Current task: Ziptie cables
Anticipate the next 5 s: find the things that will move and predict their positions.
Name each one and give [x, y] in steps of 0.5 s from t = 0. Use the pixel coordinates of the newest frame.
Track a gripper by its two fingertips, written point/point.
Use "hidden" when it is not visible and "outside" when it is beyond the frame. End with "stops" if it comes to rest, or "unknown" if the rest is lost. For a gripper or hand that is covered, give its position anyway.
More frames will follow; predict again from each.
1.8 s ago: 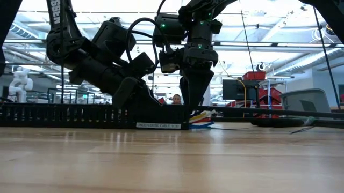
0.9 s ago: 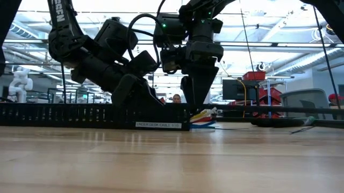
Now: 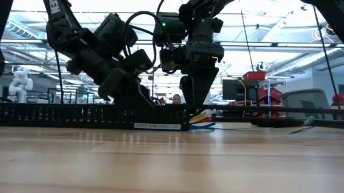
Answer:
black zip tie: [59, 67] [58, 67] [58, 67] [57, 67] [56, 67] [56, 67] [57, 67] [57, 67] [55, 67] [48, 67] [45, 67]
robot's left gripper: [163, 117]/[159, 117] [148, 110]/[141, 109] [131, 123]/[120, 126] [144, 126]/[136, 129] [150, 122]/[145, 123] [150, 123]/[145, 124] [151, 122]/[148, 122] stops
robot's right gripper: [196, 108]/[193, 113] [195, 108]/[192, 113] [195, 108]/[192, 113] [194, 108]/[190, 113] [194, 108]/[190, 113] [193, 108]/[190, 113] [189, 107]/[187, 113] [188, 107]/[185, 112] [188, 107]/[185, 112] [183, 106]/[180, 111] [182, 106]/[180, 111]

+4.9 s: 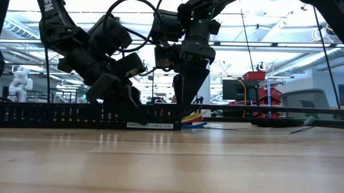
black slotted cable duct: [88, 116] [85, 115] [82, 114] [80, 115] stops
long black duct cover: [245, 109] [242, 107] [238, 105] [237, 107] [238, 110] stops
bundle of colored cables: [101, 117] [98, 116] [95, 115] [93, 116] stops
black zip tie: [47, 67] [34, 66] [21, 66] [19, 66] [23, 67] [23, 67] [25, 67] [27, 67] [27, 67] [27, 67] [23, 67]
robot's left gripper: [153, 120]/[149, 122] [152, 120]/[149, 121] [155, 118]/[151, 119] [157, 115]/[154, 116] [154, 115]/[149, 117] [145, 109]/[139, 110] [143, 114]/[137, 115] [142, 116]/[138, 117] [144, 114]/[141, 114] [144, 114]/[140, 115] [142, 112]/[137, 113]
robot's right gripper: [182, 106]/[180, 111] [182, 105]/[179, 111] [176, 104]/[174, 110] [170, 102]/[169, 108] [177, 104]/[175, 110] [177, 106]/[176, 112] [178, 107]/[176, 112] [177, 107]/[175, 112] [170, 106]/[169, 111] stops

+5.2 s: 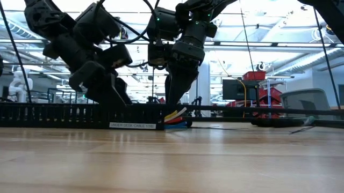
long black duct cover: [236, 109] [236, 109] [236, 109] [236, 109] [236, 109] [236, 109] [233, 109] [230, 108] [228, 108] [229, 109] [230, 109]
robot's left gripper: [136, 112]/[130, 113] [120, 112]/[109, 111] [130, 119]/[121, 120] [132, 120]/[125, 122] [135, 116]/[128, 115] [134, 114]/[128, 113] stops
robot's right gripper: [170, 105]/[169, 111] [170, 105]/[169, 111] [170, 105]/[169, 111] [170, 105]/[169, 110] [171, 106]/[169, 111] [171, 106]/[169, 111] [171, 106]/[169, 111] [167, 105]/[166, 110] [153, 98]/[152, 103] [156, 100]/[155, 105] [159, 101]/[158, 106]

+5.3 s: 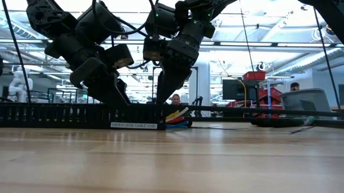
robot's left gripper: [135, 113]/[131, 112] [135, 113]/[131, 112] [133, 115]/[127, 112] [138, 110]/[133, 107] [138, 113]/[134, 112] [138, 113]/[134, 112] [137, 113]/[133, 114] [137, 113]/[131, 115] [138, 84]/[133, 78] [133, 95]/[133, 83] [134, 95]/[136, 83]
robot's right gripper: [160, 101]/[158, 106] [160, 102]/[159, 107] [160, 102]/[159, 107] [160, 102]/[158, 106] [160, 102]/[159, 107] [162, 110]/[161, 114] stops

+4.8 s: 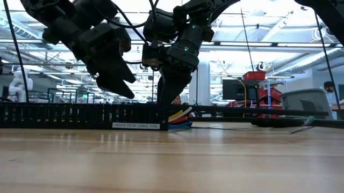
robot's left gripper: [134, 96]/[135, 81] [137, 89]/[137, 88] [145, 94]/[145, 94] [144, 104]/[144, 104] [143, 105]/[143, 105] [143, 106]/[143, 106] [143, 106]/[143, 106] [143, 106]/[143, 106] [143, 106]/[144, 105] [143, 105]/[144, 101] [136, 102]/[137, 98]
robot's right gripper: [161, 109]/[160, 113] [161, 109]/[160, 113] [161, 110]/[160, 113] [161, 110]/[161, 113] [161, 110]/[160, 113] [162, 112]/[161, 114] [162, 118]/[161, 120] stops

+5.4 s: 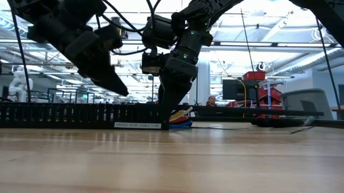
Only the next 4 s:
robot's left gripper: [128, 93]/[127, 90] [128, 106]/[127, 105] [136, 97]/[136, 95] [133, 100]/[132, 98] [134, 101]/[131, 98] [132, 114]/[129, 116] [136, 110]/[133, 111] [133, 117]/[131, 118] [133, 117]/[131, 118]

